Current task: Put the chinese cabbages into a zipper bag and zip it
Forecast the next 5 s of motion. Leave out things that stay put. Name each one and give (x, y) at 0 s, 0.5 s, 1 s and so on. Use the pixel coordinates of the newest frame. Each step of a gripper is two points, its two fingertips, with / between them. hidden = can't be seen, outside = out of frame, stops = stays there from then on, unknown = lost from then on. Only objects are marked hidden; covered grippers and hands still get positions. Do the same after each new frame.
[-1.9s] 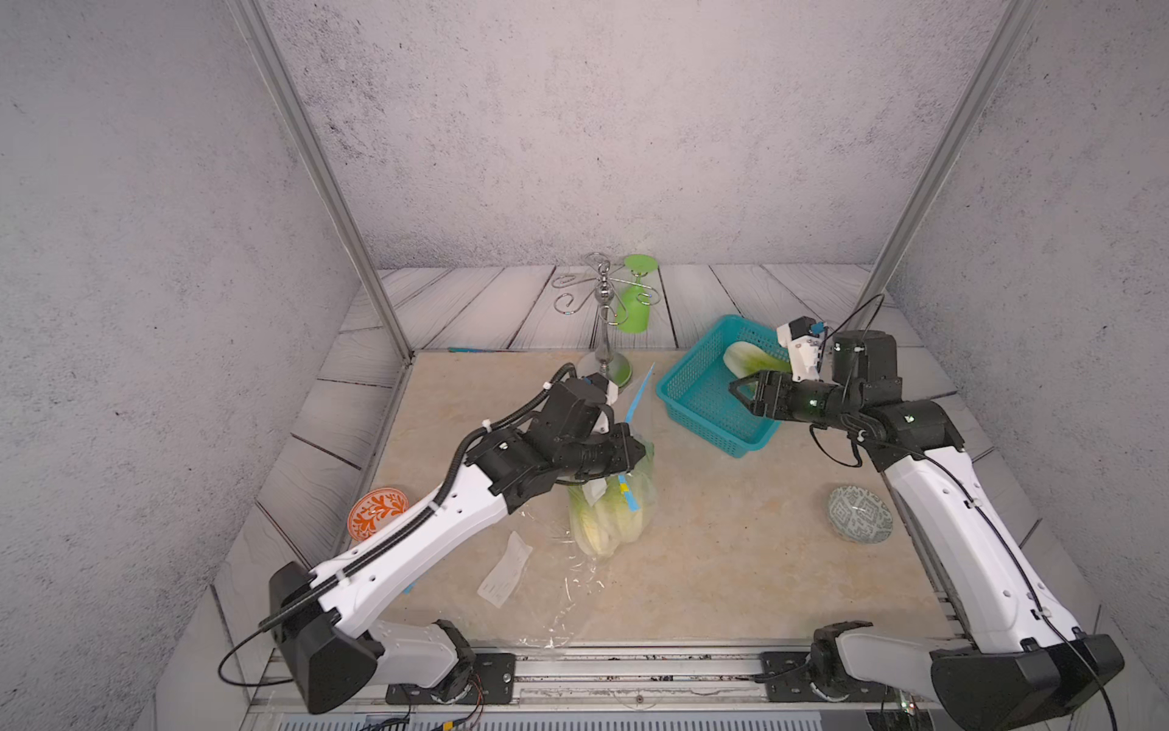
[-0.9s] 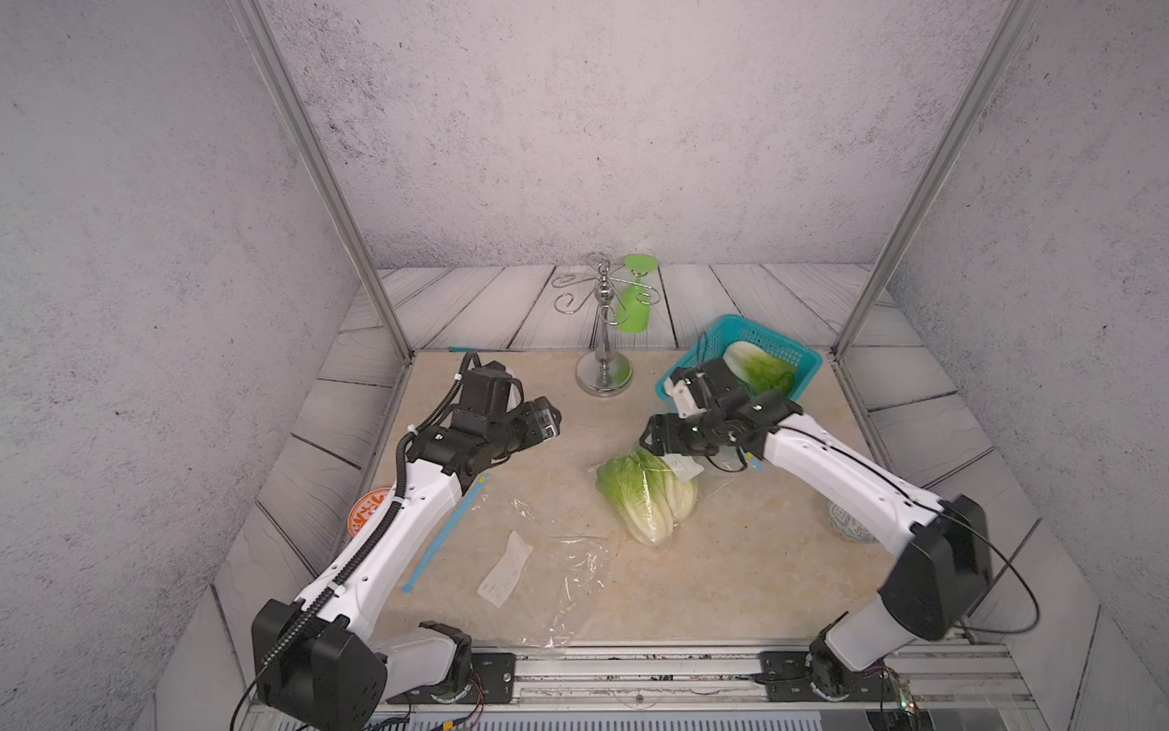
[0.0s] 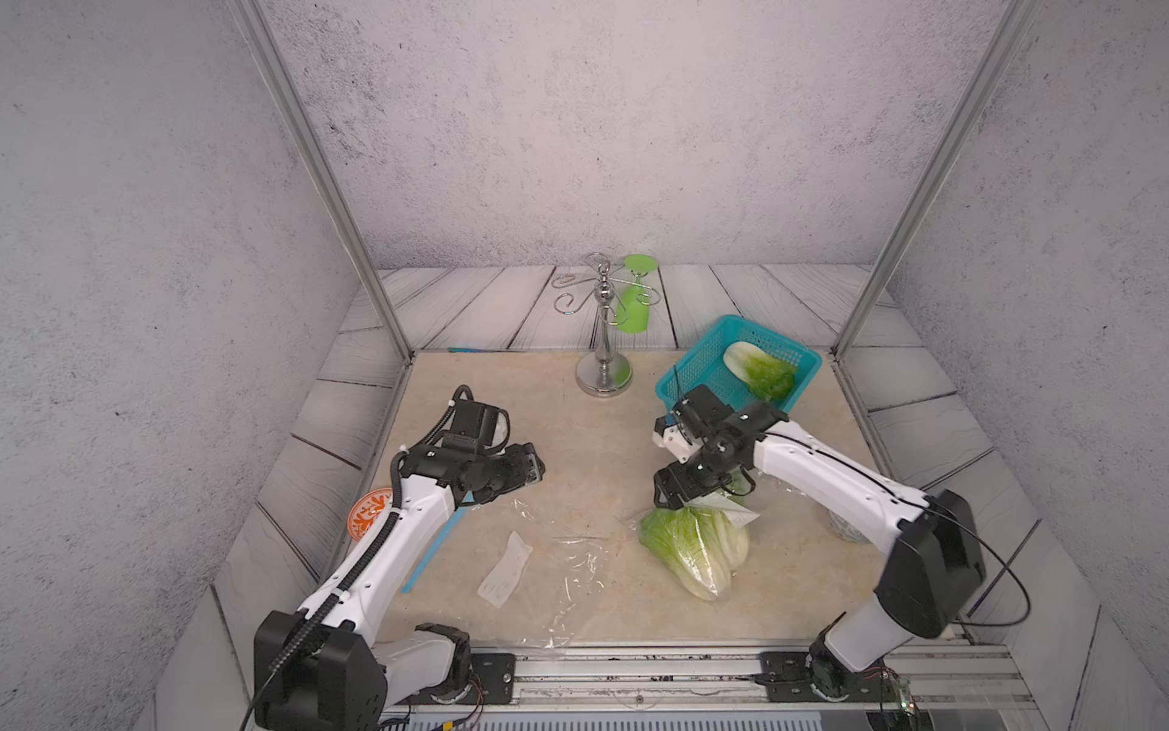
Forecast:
zipper bag prefilled with cabbages: (707, 524) (704, 522) (680, 513) (595, 477) (584, 471) (573, 461) (525, 436) (515, 429) stops
clear zipper bag with blue strip: (513, 568) (513, 568) (506, 568) (484, 568) (484, 568) (484, 568) (482, 568) (476, 567) (475, 567) (495, 575) (592, 558)
robot's left gripper: (509, 483)/(543, 468) (486, 516)/(529, 503) (492, 551)/(529, 531) (488, 551)/(524, 530) (503, 514)/(538, 496) (486, 494)/(523, 477) (470, 500)/(509, 483) (478, 543)/(512, 523) (484, 534)/(517, 515) (474, 499)/(510, 481) (488, 460)/(524, 449)
robot's right gripper: (658, 503)/(692, 488) (748, 513)/(788, 536) (693, 508)/(724, 527) (590, 414)/(614, 432) (619, 444)/(652, 452) (616, 502)/(646, 502) (543, 450)/(569, 457) (583, 517)/(613, 522) (542, 548)/(570, 550) (569, 551)/(570, 551) (705, 476)/(710, 474)

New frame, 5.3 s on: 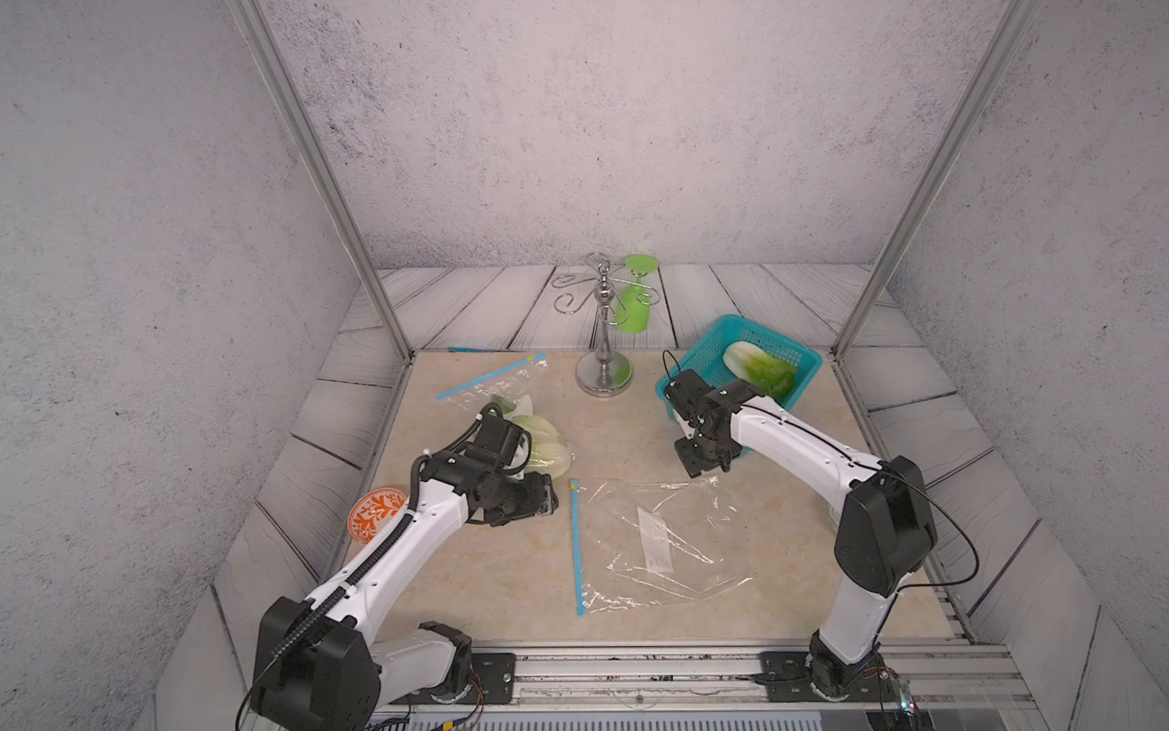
clear zipper bag with blue strip: (661, 543) (661, 543) (663, 543) (662, 543) (655, 518) (624, 467) (621, 457) (632, 456) (635, 438) (631, 427) (625, 417)
robot's left gripper: (523, 512)/(557, 504) (556, 550)/(587, 541) (577, 552)/(596, 546) (585, 547)/(600, 542) (586, 541)/(587, 541) (597, 467)/(598, 467) (584, 473)/(585, 474) (585, 458)/(586, 459) (588, 395)/(603, 412) (583, 409)/(594, 408) (597, 430)/(611, 408)
robot's right gripper: (692, 468)/(716, 457) (679, 529)/(704, 527) (668, 530)/(692, 529) (667, 528)/(690, 529) (665, 527)/(688, 528) (677, 422)/(705, 406) (655, 419)/(669, 379) (636, 429)/(633, 416) (643, 409)/(643, 408) (651, 391)/(652, 391) (652, 414)/(652, 413)

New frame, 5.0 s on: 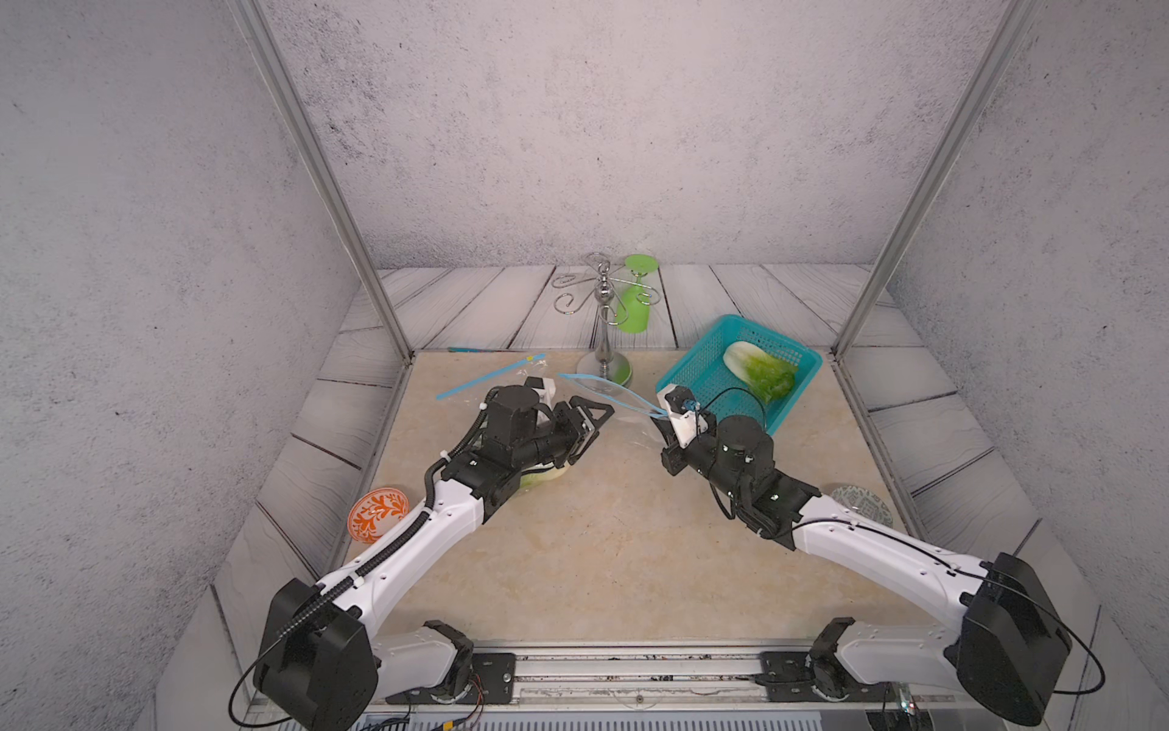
clear zipper bag with blue strip: (625, 417) (623, 414) (617, 418) (607, 421) (600, 404) (609, 444) (610, 450) (609, 447) (620, 453) (633, 463) (641, 471)
single chinese cabbage: (760, 371) (760, 371) (760, 371) (760, 371) (760, 371) (760, 372) (760, 373) (754, 371) (738, 381) (723, 442) (702, 512)
robot's left gripper: (597, 430)/(611, 408) (596, 405)/(606, 387) (609, 400)/(610, 399) (593, 383)/(593, 383) (608, 382)/(609, 382) (619, 452)/(620, 452) (627, 447)/(628, 447) (621, 443)/(622, 443) (640, 453)/(641, 454) (645, 466)/(646, 466) (654, 457)/(654, 457)
robot's right gripper: (652, 414)/(652, 413) (651, 413)/(652, 412) (645, 417)/(646, 416) (643, 445)/(667, 428) (749, 387)/(778, 402) (761, 341)/(803, 351) (744, 372)/(780, 377) (749, 377)/(756, 379) (742, 362)/(747, 365) (729, 451)/(734, 454) (712, 519)/(717, 520)

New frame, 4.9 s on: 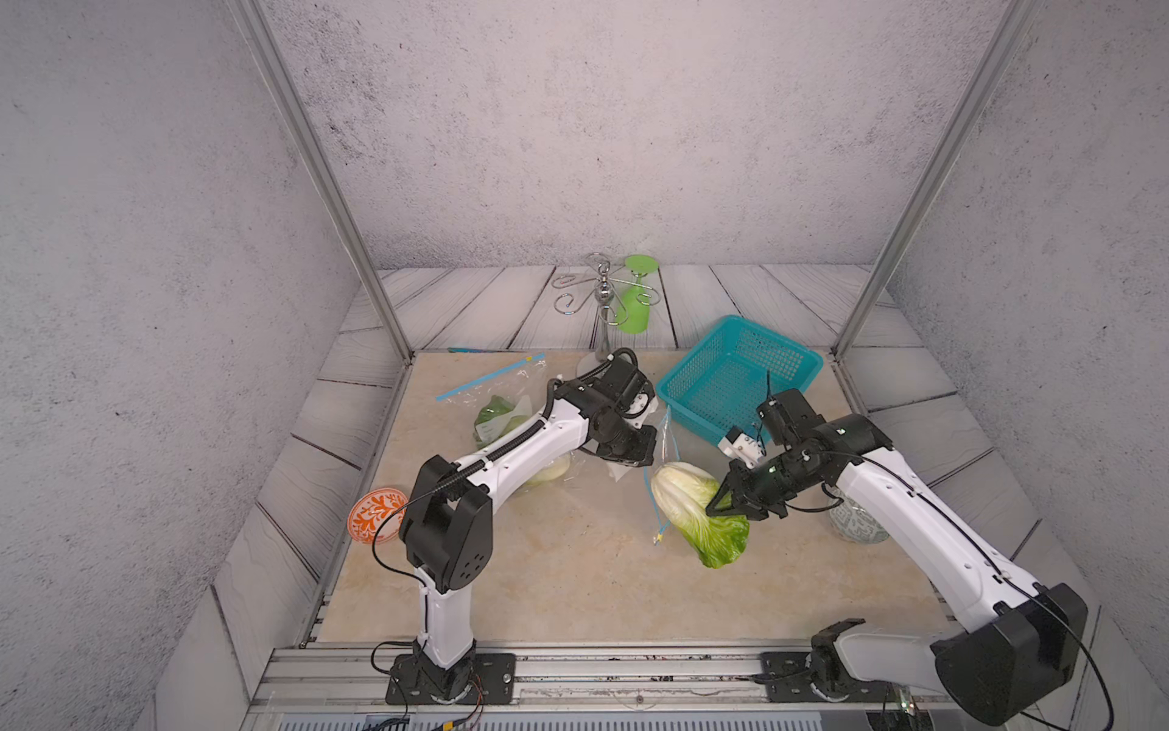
clear zipper bag with blue strip: (637, 468) (658, 486) (658, 491) (655, 493) (650, 484) (650, 484) (652, 478) (654, 455) (640, 459) stops
single chinese cabbage: (701, 512) (703, 512) (680, 503) (663, 504) (656, 492) (656, 492) (657, 485) (652, 464) (628, 480) (634, 493) (634, 493)
robot's left gripper: (651, 462)/(652, 462) (681, 478)/(682, 478) (685, 492)/(686, 493) (686, 488)/(687, 489) (675, 468)/(675, 468) (675, 468)/(676, 468) (675, 469)/(676, 469) (661, 435)/(661, 435) (650, 440)/(651, 439) (652, 435)/(653, 435) (655, 428)/(656, 428)
robot's right gripper: (708, 512)/(713, 514) (711, 510)/(716, 512) (684, 484)/(690, 490) (675, 452)/(690, 477) (714, 497)/(733, 512) (705, 495)/(713, 502) (698, 497)/(698, 498) (680, 442)/(681, 443) (673, 438)/(673, 439) (674, 450)/(691, 456) (666, 481)/(691, 474)

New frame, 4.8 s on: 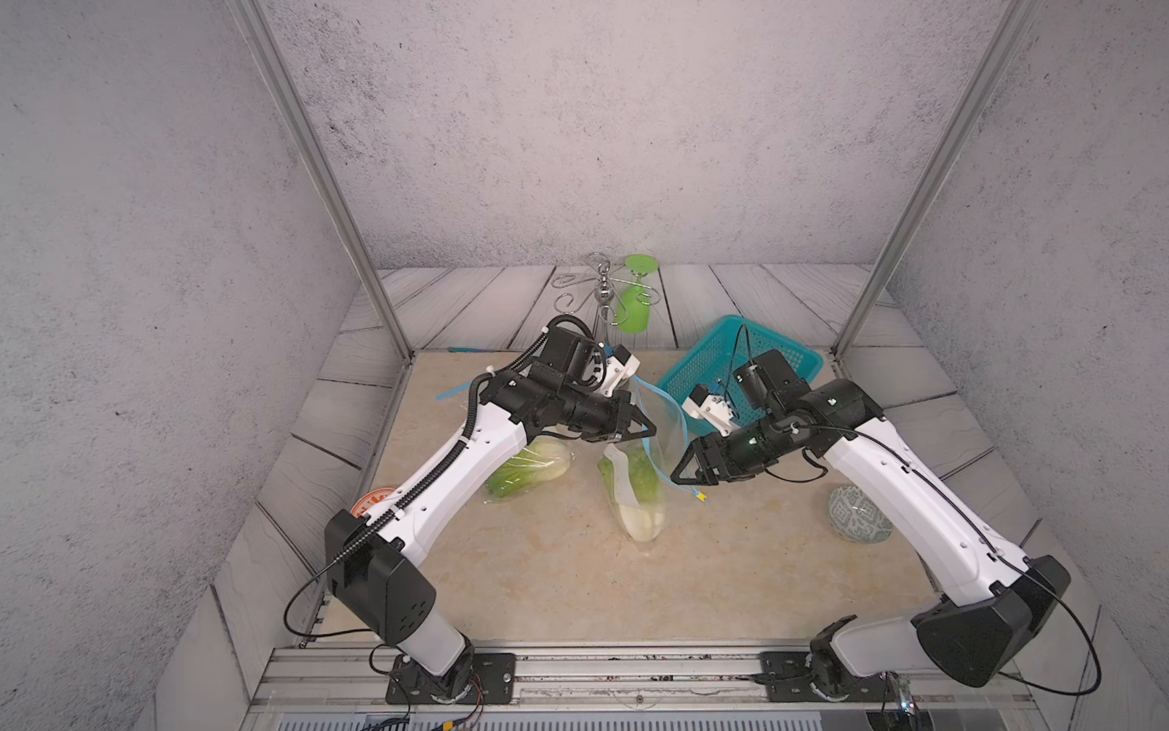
clear zipper bag with blue strip: (643, 468) (641, 466) (637, 461) (634, 457) (633, 457) (632, 457) (632, 457) (633, 473) (627, 487) stops
single chinese cabbage: (634, 493) (634, 492) (630, 488) (626, 484) (626, 484) (625, 484) (625, 484) (636, 505) (645, 522) stops
robot's left gripper: (654, 431)/(654, 431) (651, 421)/(652, 421) (632, 405)/(632, 405) (630, 405)/(630, 405) (626, 403)/(626, 402) (625, 402)/(626, 401) (626, 402)/(626, 402) (598, 411)/(613, 412) (614, 380)/(634, 393) (656, 412)/(664, 421) (666, 420)/(672, 427)
robot's right gripper: (673, 480)/(697, 477) (670, 476)/(695, 468) (708, 474)/(719, 466) (687, 461)/(694, 453) (693, 474)/(704, 461) (684, 471)/(695, 457) (682, 458)/(683, 457) (677, 433)/(677, 433) (674, 438)/(674, 437) (670, 424)/(670, 423) (667, 424)/(667, 423)

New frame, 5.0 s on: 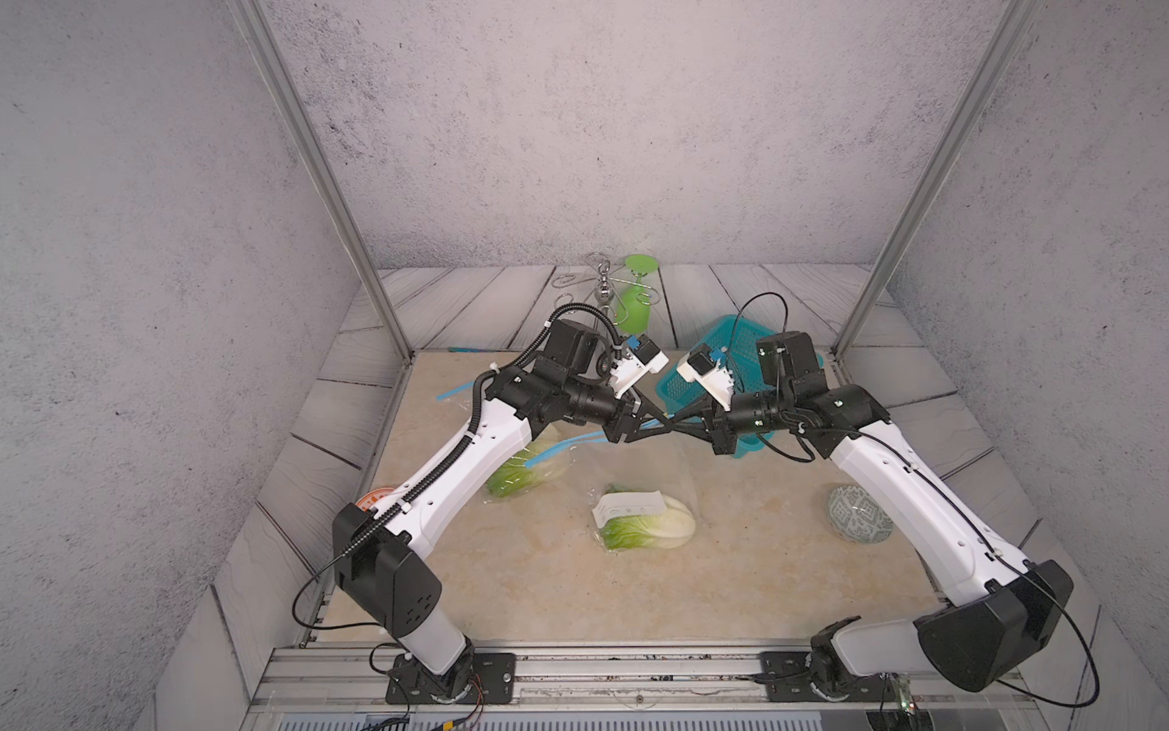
clear zipper bag with blue strip: (625, 486) (625, 486) (625, 487) (625, 488) (627, 488) (638, 483) (661, 470) (675, 456) (685, 437) (686, 463) (684, 473)
single chinese cabbage: (645, 523) (645, 521) (645, 521) (645, 521) (645, 520) (651, 513) (666, 497) (681, 484) (696, 470) (699, 505) (703, 520)
robot's left gripper: (666, 420)/(672, 427) (667, 422)/(672, 429) (665, 423)/(669, 427) (667, 417)/(669, 420) (664, 419)/(666, 422) (658, 420)/(660, 423) (632, 438)/(635, 441) (611, 463)/(614, 466) (614, 475)/(616, 476) (591, 469)/(609, 480) (592, 454)/(612, 460)
robot's right gripper: (667, 424)/(667, 423) (667, 424)/(668, 424) (667, 424)/(668, 423) (667, 424)/(667, 424) (668, 426)/(668, 425) (689, 413)/(689, 413) (713, 394)/(713, 394) (730, 383)/(730, 383) (736, 385)/(736, 385) (740, 416)/(741, 416) (732, 408)/(732, 408)

